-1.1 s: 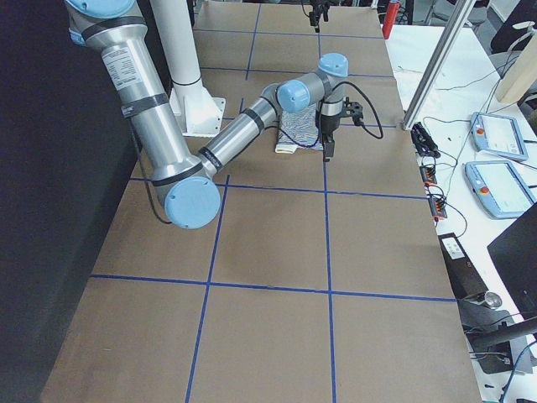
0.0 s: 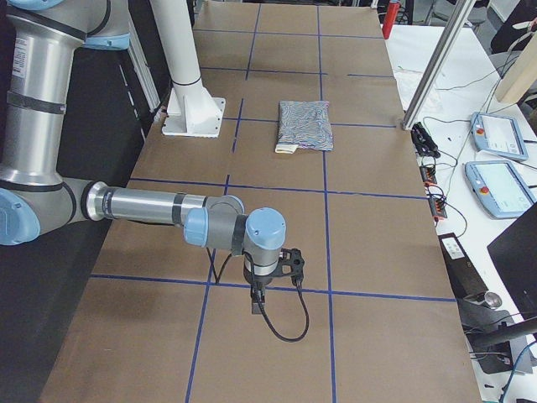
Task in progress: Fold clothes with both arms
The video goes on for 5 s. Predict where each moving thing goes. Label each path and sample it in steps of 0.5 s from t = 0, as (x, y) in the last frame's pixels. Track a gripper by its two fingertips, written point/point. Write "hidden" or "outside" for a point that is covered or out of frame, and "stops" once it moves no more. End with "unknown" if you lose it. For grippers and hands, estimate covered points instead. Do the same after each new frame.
robot's right gripper: (256, 278)/(257, 308) (271, 276)/(272, 306) (278, 257)/(279, 285) (274, 257)/(275, 286) (272, 261)/(273, 289) stops

